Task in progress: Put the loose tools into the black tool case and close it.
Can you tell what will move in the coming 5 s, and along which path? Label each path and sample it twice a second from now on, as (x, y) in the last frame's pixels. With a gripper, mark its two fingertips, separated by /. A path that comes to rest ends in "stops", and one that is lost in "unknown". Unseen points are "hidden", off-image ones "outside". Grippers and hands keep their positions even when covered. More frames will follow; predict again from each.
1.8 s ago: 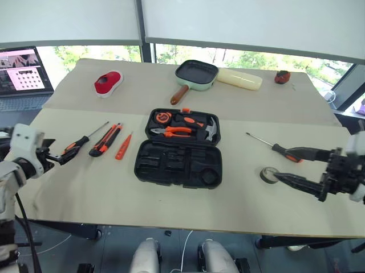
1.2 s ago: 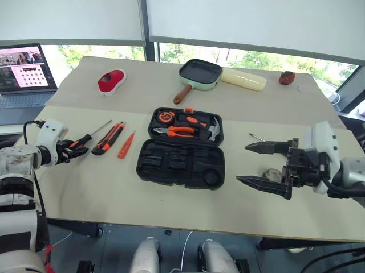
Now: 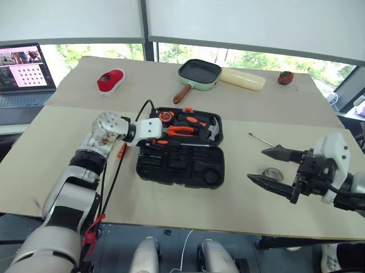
black and orange screwdriver: (280, 150) (280, 150) (280, 150) (280, 150) (280, 150) (280, 150) (280, 150) (279, 149) (278, 148) (279, 148) (266, 139)
left gripper: (162, 140)/(160, 146) (164, 141)/(162, 148) (166, 141)/(164, 150) (172, 144)/(171, 148) (174, 146)/(172, 150) (169, 133)/(169, 145) (168, 127)/(169, 154) (178, 148)/(177, 178) (178, 145)/(178, 174) (178, 140)/(179, 171) (167, 143)/(169, 171)
right gripper: (261, 151)/(247, 175) (261, 153)/(246, 177) (260, 154)/(246, 178) (259, 155)/(244, 178) (259, 155)/(243, 177) (287, 160)/(267, 178) (317, 161)/(297, 171) (297, 153)/(286, 160) (294, 150)/(287, 157) (293, 147)/(285, 155) (280, 138)/(273, 147)

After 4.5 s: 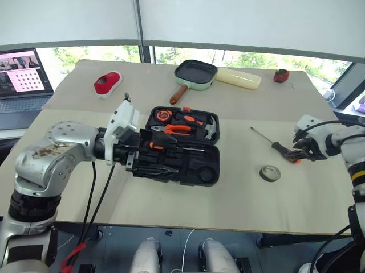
black and orange screwdriver: (279, 148) (266, 139) (250, 127) (226, 123) (184, 147) (188, 151) stops
left gripper: (178, 140)/(179, 171) (167, 143)/(169, 171) (153, 148)/(156, 173) (135, 152)/(141, 175) (131, 152)/(138, 177) (131, 147)/(140, 172) (133, 142)/(141, 167) stops
right gripper: (293, 147)/(285, 155) (280, 138)/(273, 147) (266, 130)/(260, 140) (244, 129)/(240, 138) (201, 146)/(201, 156) (200, 148)/(199, 159) (198, 142)/(196, 159) (192, 146)/(189, 159) (186, 150)/(185, 155) stops

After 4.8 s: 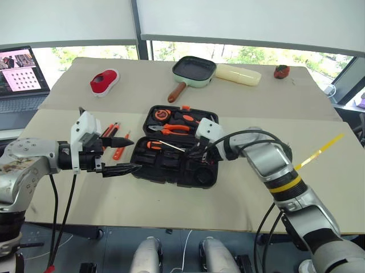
black and orange screwdriver: (189, 152) (188, 154) (188, 155) (186, 155) (186, 158) (185, 158) (182, 158) (182, 158) (184, 158) stops
left gripper: (135, 142)/(143, 166) (135, 142)/(143, 166) (134, 140)/(142, 164) (134, 140)/(142, 163) (134, 143)/(143, 166) (134, 141)/(143, 164) (133, 140)/(142, 164) (127, 143)/(138, 165) (91, 158)/(110, 171) (95, 152)/(110, 157) (112, 139)/(121, 143)
right gripper: (186, 150)/(185, 155) (190, 150)/(189, 157) (191, 152)/(190, 158) (192, 152)/(191, 159) (189, 154)/(188, 161) (183, 155)/(182, 159) (182, 156)/(181, 160) (185, 136)/(183, 143) (201, 135)/(196, 155) (214, 144)/(205, 172) (218, 147)/(207, 176)

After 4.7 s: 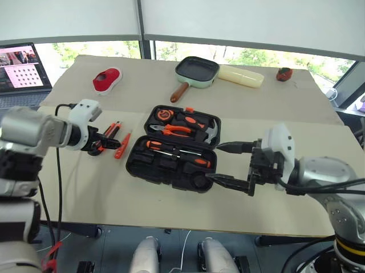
orange voltage tester pen: (123, 145) (119, 142) (115, 139) (120, 130) (157, 151) stops
left gripper: (112, 141)/(121, 145) (113, 138)/(121, 142) (113, 134)/(121, 139) (119, 126)/(124, 133) (156, 146)/(154, 154) (158, 151)/(155, 158) (158, 146)/(156, 152) (159, 140)/(157, 146) (163, 147)/(160, 150) (162, 150)/(160, 153) (162, 152)/(159, 155)
right gripper: (216, 147)/(205, 175) (220, 148)/(208, 176) (223, 149)/(211, 177) (227, 158)/(216, 185) (226, 163)/(214, 189) (230, 165)/(216, 190) (230, 162)/(216, 187) (230, 160)/(216, 184) stops

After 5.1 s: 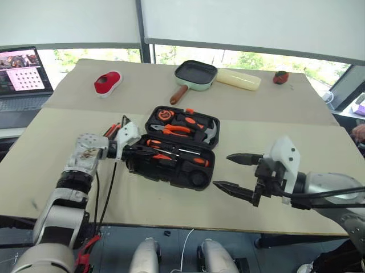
orange and black utility knife: (105, 139) (107, 138) (109, 137) (114, 134) (145, 126) (153, 148) (160, 166) (160, 167) (161, 167) stops
left gripper: (159, 151)/(156, 155) (117, 144)/(127, 151) (88, 139)/(106, 147) (107, 135)/(117, 141) (136, 125)/(139, 137) (144, 142)/(143, 154) (151, 155)/(146, 166) (153, 150)/(147, 159) (153, 155)/(150, 158) (156, 159)/(153, 163) (158, 158)/(155, 163)
right gripper: (226, 158)/(213, 182) (211, 151)/(202, 176) (201, 146)/(193, 172) (205, 150)/(196, 177) (216, 156)/(205, 181) (221, 159)/(209, 184) (225, 161)/(212, 186) (223, 162)/(211, 187) (221, 163)/(210, 188) stops

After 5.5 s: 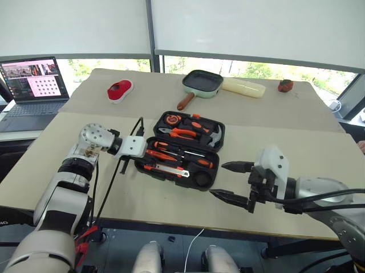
roll of electrical tape: hidden hidden hidden hidden hidden (270, 175) (271, 176) (258, 173) (208, 173) (203, 177) (201, 180)
left gripper: (159, 160)/(155, 164) (160, 160)/(156, 164) (161, 160)/(158, 164) (163, 160)/(159, 163) (168, 157)/(164, 173) (175, 155)/(170, 183) (180, 157)/(175, 183) (178, 159)/(171, 182) (163, 159)/(162, 191) (162, 157)/(162, 189) (160, 148)/(162, 177)
right gripper: (221, 165)/(209, 190) (221, 166)/(209, 191) (222, 166)/(209, 190) (222, 165)/(210, 189) (256, 174)/(239, 194) (286, 181)/(266, 194) (269, 171)/(256, 178) (255, 167)/(246, 175) (205, 168)/(197, 181) (204, 170)/(194, 184) (209, 160)/(201, 182)

